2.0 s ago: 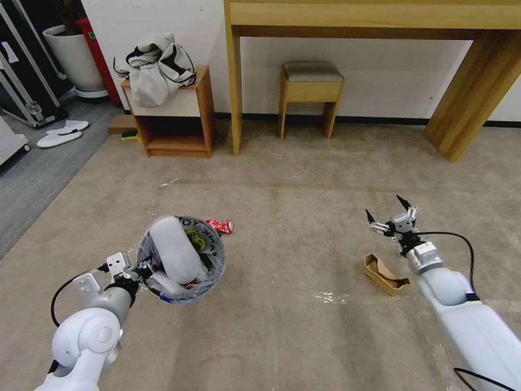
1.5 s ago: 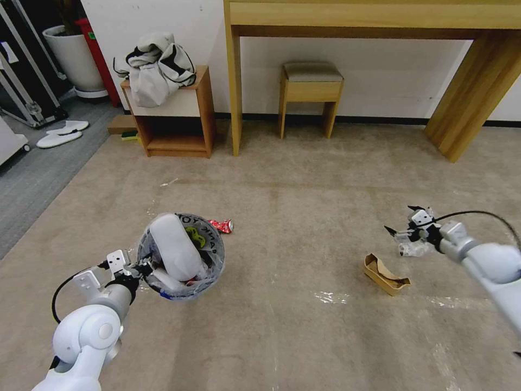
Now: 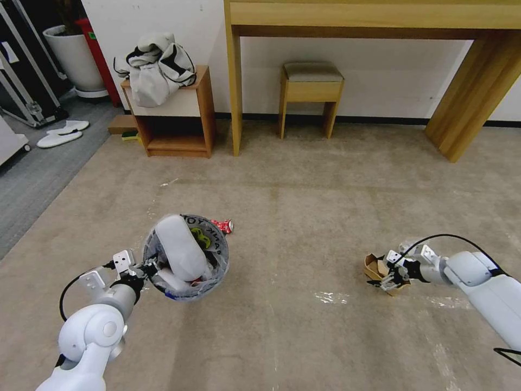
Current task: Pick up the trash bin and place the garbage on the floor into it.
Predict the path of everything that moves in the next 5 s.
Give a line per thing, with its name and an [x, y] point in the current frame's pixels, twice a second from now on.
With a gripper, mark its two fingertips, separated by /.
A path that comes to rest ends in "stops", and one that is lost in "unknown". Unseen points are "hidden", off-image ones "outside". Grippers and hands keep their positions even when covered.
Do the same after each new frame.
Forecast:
lined trash bin: [186, 258] [187, 260] [188, 261] [188, 263] [188, 262] [190, 264] [190, 264] [192, 263] [192, 265] [193, 271] [205, 275]
brown paper bag: [386, 275] [386, 275] [386, 275] [386, 275] [384, 275] [385, 276] [382, 273] [386, 267] [384, 259] [374, 230] [340, 187]
robot's left gripper: [157, 255]/[157, 255] [157, 256]/[157, 256] [159, 258]/[159, 258] [159, 260]/[159, 260] [159, 260]/[159, 260] [162, 261]/[162, 260] [163, 261]/[163, 261] [164, 260]/[164, 260] [165, 261]/[165, 261] [161, 266]/[161, 266] [176, 271]/[176, 271]
robot's right gripper: [380, 259]/[370, 281] [376, 265]/[365, 286] [387, 267]/[375, 289] [403, 267]/[390, 288] [388, 271]/[373, 289] [396, 276]/[380, 293] [391, 273]/[380, 283] [388, 272]/[387, 273] [388, 262]/[388, 262] [373, 228]/[373, 228] [326, 180]/[326, 181]

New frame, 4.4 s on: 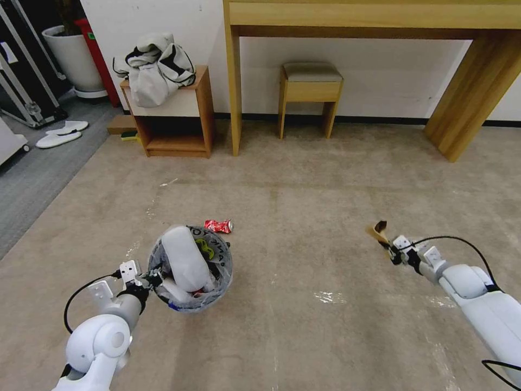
lined trash bin: [190, 270] [203, 274] [218, 281] [241, 287] [260, 287] [260, 283] [259, 280] [260, 279] [257, 278] [247, 278] [235, 276]
brown paper bag: [381, 239] [347, 195] [311, 157] [282, 175] [265, 223] [260, 248] [254, 260] [251, 283] [246, 282] [237, 281] [228, 279]
robot's left gripper: [161, 266]/[161, 266] [172, 269]/[172, 269] [189, 275]/[189, 275] [210, 278]/[210, 278] [232, 277]/[232, 277] [231, 272]/[231, 272] [228, 271]/[229, 271] [229, 272]/[229, 272] [227, 271]/[227, 271] [219, 272]/[219, 272] [204, 270]/[204, 270]
robot's right gripper: [378, 235]/[378, 235] [338, 188]/[338, 189] [294, 166]/[294, 166] [263, 189]/[263, 190] [251, 246]/[251, 246] [253, 263]/[253, 264] [258, 254]/[252, 278] [265, 248]/[250, 304] [266, 245]/[251, 303] [279, 220]/[261, 275] [330, 179]/[304, 211]

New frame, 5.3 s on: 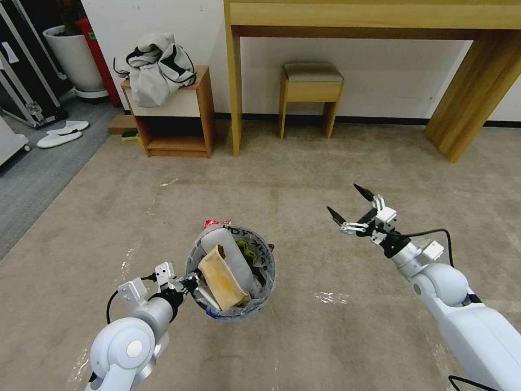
lined trash bin: [230, 274] [227, 271] [223, 270] [224, 270] [226, 271] [233, 272] [235, 267] [235, 264] [233, 263] [229, 261] [225, 261]
brown paper bag: [223, 278] [219, 276] [216, 275] [217, 275] [220, 276] [225, 277] [227, 271] [227, 268] [226, 267] [222, 266] [219, 266]
robot's left gripper: [201, 270]/[201, 270] [194, 266]/[194, 266] [194, 267]/[194, 266] [197, 266]/[198, 266] [197, 267]/[197, 267] [206, 268]/[206, 268] [207, 260]/[208, 260] [209, 260]/[209, 260] [207, 258]/[207, 258] [198, 256]/[198, 256] [199, 258]/[199, 258]
robot's right gripper: [359, 189]/[332, 209] [365, 200]/[339, 216] [388, 203]/[360, 217] [424, 195]/[393, 209] [430, 207]/[401, 219] [442, 234]/[412, 235] [452, 243]/[420, 240] [448, 235]/[416, 236] [448, 233]/[416, 235] [442, 210]/[409, 215] [445, 213]/[412, 218]

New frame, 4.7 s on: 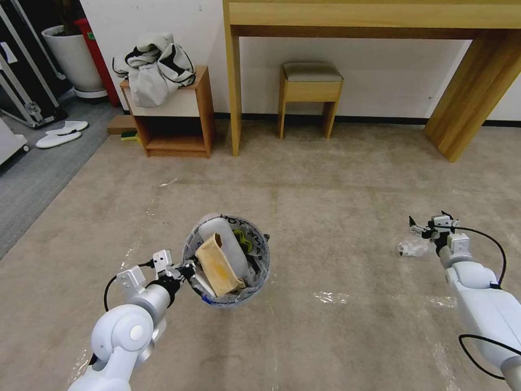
crushed clear plastic bottle: [414, 248] [415, 248] [415, 249] [428, 272] [444, 301] stops
robot's right gripper: [446, 212]/[412, 216] [441, 213]/[409, 218] [438, 213]/[407, 218] [438, 215]/[407, 220] [437, 216]/[406, 220] [440, 218]/[408, 222] [445, 230]/[414, 231] [456, 253]/[424, 251] [453, 260]/[421, 257] [471, 245]/[439, 254] [474, 252]/[468, 281]

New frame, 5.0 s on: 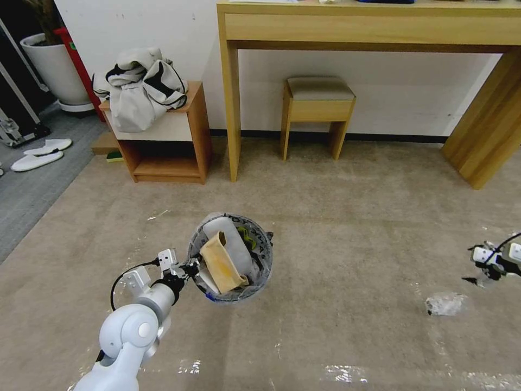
crushed clear plastic bottle: [445, 304] [445, 304] [445, 304] [443, 305] [447, 310] [450, 313] [450, 311] [452, 310] [452, 310] [460, 311] [457, 315]
robot's right gripper: [474, 252]/[468, 281] [469, 274]/[470, 304] [454, 279]/[454, 309] [449, 283]/[446, 311] [437, 282]/[431, 308] [429, 288]/[423, 309] [427, 303]/[425, 311] [447, 306]/[440, 329] [451, 310]/[442, 337] [467, 311]/[457, 338] [469, 306]/[459, 333]

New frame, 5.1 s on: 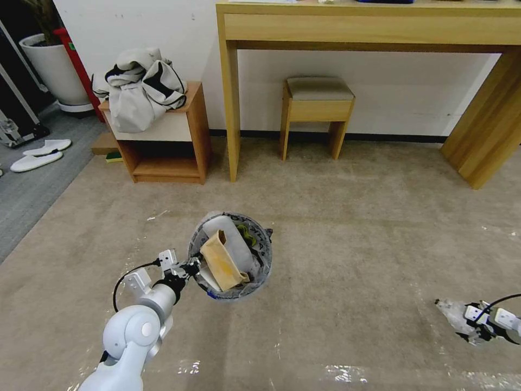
lined trash bin: [230, 257] [232, 258] [230, 259] [231, 259] [233, 261] [230, 261] [233, 263] [236, 268] [241, 271] [250, 272] [259, 274]
brown paper bag: [224, 261] [225, 262] [223, 263] [224, 263] [226, 265] [224, 265] [226, 266] [229, 271] [233, 276] [243, 277] [252, 278]
crushed clear plastic bottle: [456, 316] [454, 315] [453, 314] [453, 314] [453, 307] [451, 278] [427, 244] [395, 221] [355, 214] [313, 230] [286, 258]
robot's left gripper: [203, 252]/[203, 252] [204, 253]/[205, 253] [203, 254]/[204, 254] [204, 254]/[204, 253] [206, 256]/[206, 256] [202, 255]/[203, 255] [204, 256]/[204, 256] [207, 261]/[207, 261] [213, 268]/[213, 268] [225, 270]/[225, 270] [230, 271]/[230, 270]
robot's right gripper: [471, 306]/[460, 333] [469, 306]/[456, 331] [465, 308]/[452, 328] [460, 316]/[454, 325] [460, 311]/[460, 311] [457, 278]/[457, 278] [426, 242]/[426, 242] [393, 221]/[393, 221] [343, 212]/[343, 213] [300, 224]/[300, 224] [285, 261]/[285, 261]

